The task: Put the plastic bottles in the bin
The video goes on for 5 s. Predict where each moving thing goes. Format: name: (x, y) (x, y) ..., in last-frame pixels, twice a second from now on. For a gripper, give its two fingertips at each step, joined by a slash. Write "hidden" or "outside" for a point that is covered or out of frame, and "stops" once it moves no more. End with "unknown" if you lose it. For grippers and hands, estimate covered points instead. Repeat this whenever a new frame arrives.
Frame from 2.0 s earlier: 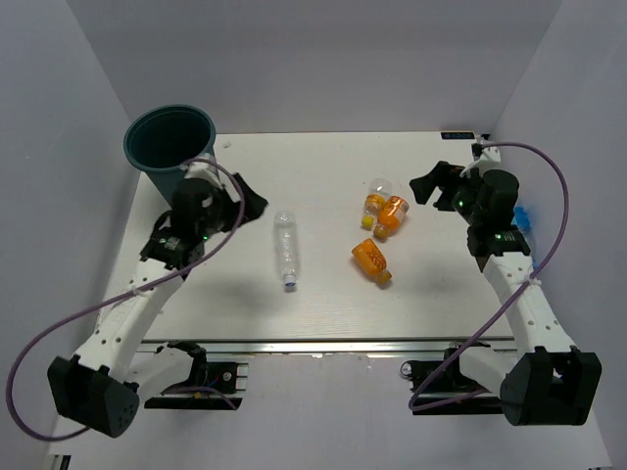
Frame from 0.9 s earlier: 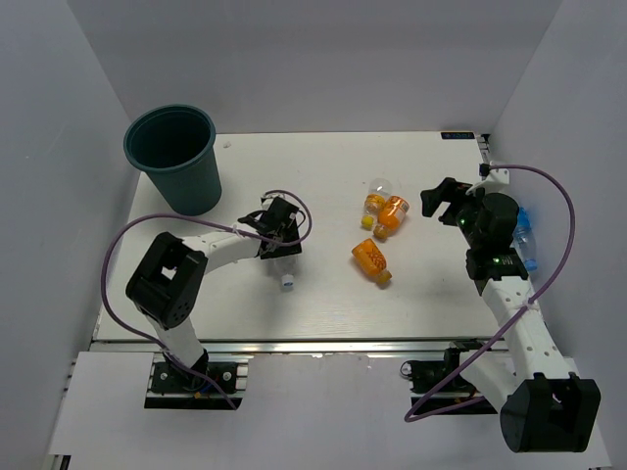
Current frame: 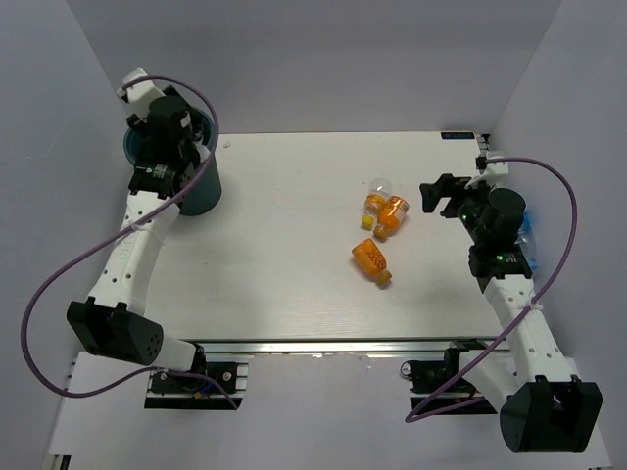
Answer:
clear bottle with white cap: (186, 134) hidden (173, 148) (173, 148) (173, 148) (173, 148) (173, 148) (173, 148) hidden hidden hidden
orange juice bottle: (370, 260) (370, 260) (370, 260) (370, 257) (355, 241) (329, 196) (311, 195) (247, 138) (173, 111) hidden hidden
robot's left gripper: (166, 125)/(187, 110) (130, 121)/(155, 99) (142, 103)/(170, 80) (244, 161)/(271, 152) (294, 204)/(314, 197) (319, 204)/(338, 198) (320, 199)/(335, 194) (234, 123)/(252, 111) (143, 112)/(168, 91) (137, 118)/(165, 98) (182, 147)/(211, 131)
robot's right gripper: (422, 184)/(453, 183) (379, 216)/(403, 200) (370, 247)/(395, 238) (367, 275)/(385, 271) (353, 263)/(363, 259) (321, 217)/(329, 211) (315, 227)/(326, 215) (365, 196)/(393, 189) (402, 203)/(431, 210) (397, 202)/(423, 214) (388, 208)/(408, 221)

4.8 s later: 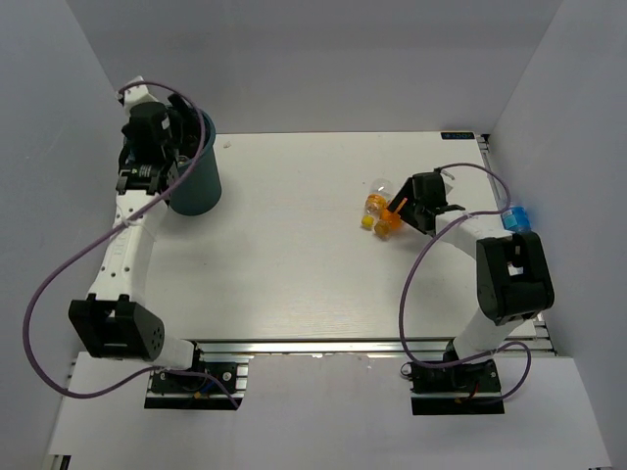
orange bottle with white label: (393, 215) (397, 222) (374, 219) (345, 213) (335, 206) (332, 200) (334, 193) (310, 169) (234, 128) hidden hidden
robot's left gripper: (166, 139)/(195, 121) (193, 155)/(221, 141) (217, 153)/(244, 141) (313, 175)/(334, 174) (323, 176)/(343, 177) (326, 173)/(340, 173) (326, 168)/(341, 168) (311, 157)/(328, 155) (222, 107)/(242, 97) (111, 124)/(135, 99) (113, 111)/(138, 86)
robot's right gripper: (392, 207)/(413, 221) (390, 209)/(406, 221) (393, 206)/(412, 214) (335, 212)/(347, 201) (329, 204)/(339, 191) (326, 197)/(336, 185) (324, 195)/(337, 180) (324, 195)/(339, 179) (333, 202)/(349, 183) (351, 197)/(376, 192) (366, 211)/(392, 218)

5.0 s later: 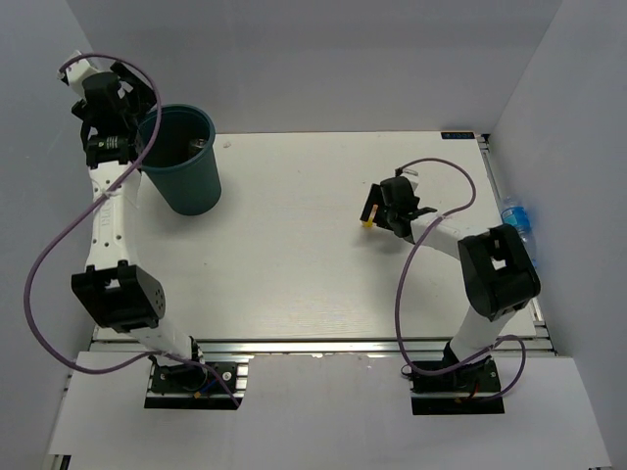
clear bottle with yellow cap: (380, 203) hidden hidden (350, 178) (333, 173) (306, 164) (191, 126) (174, 148) hidden hidden hidden
water bottle with blue label: (518, 230) (518, 230) (518, 230) (518, 230) (518, 230) (518, 230) (518, 230) hidden (516, 230) (514, 230) (515, 217)
robot's left gripper: (119, 113)/(144, 88) (157, 122)/(183, 102) (223, 134)/(249, 122) (292, 162)/(314, 154) (327, 159)/(343, 153) (318, 156)/(332, 152) (150, 106)/(171, 87) (122, 127)/(147, 106) (191, 114)/(222, 100) (203, 144)/(231, 130) (202, 144)/(229, 129)
robot's right gripper: (365, 214)/(391, 221) (365, 216)/(382, 225) (372, 220)/(383, 224) (346, 200)/(357, 198) (332, 199)/(341, 195) (323, 200)/(341, 189) (346, 183)/(368, 175) (447, 179)/(479, 182) (495, 222)/(527, 221) (509, 230)/(535, 230) (517, 217)/(529, 217)

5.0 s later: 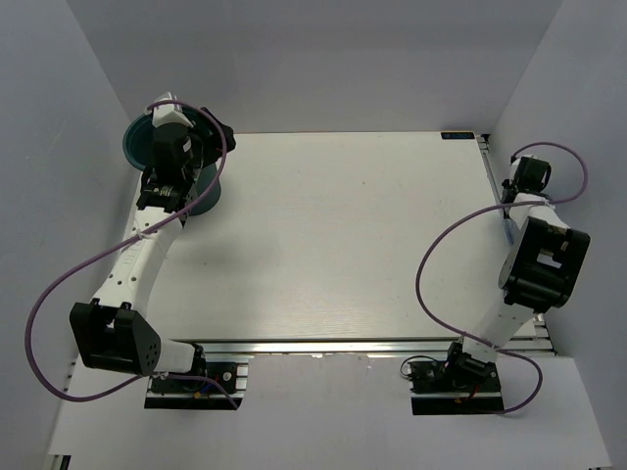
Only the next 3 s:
water bottle with blue label: (515, 215) (441, 168) (347, 182) (335, 175) (207, 122) (156, 124) (159, 148)
robot's left gripper: (202, 144)/(230, 129) (265, 141)/(291, 132) (323, 154)/(349, 151) (322, 150)/(338, 149) (182, 92)/(199, 82) (102, 105)/(126, 79) (115, 102)/(142, 77)
robot's right gripper: (517, 213)/(529, 213) (438, 168)/(449, 166) (345, 181)/(351, 177) (335, 180)/(349, 170) (346, 184)/(361, 166) (359, 188)/(377, 174) (362, 187)/(381, 177)

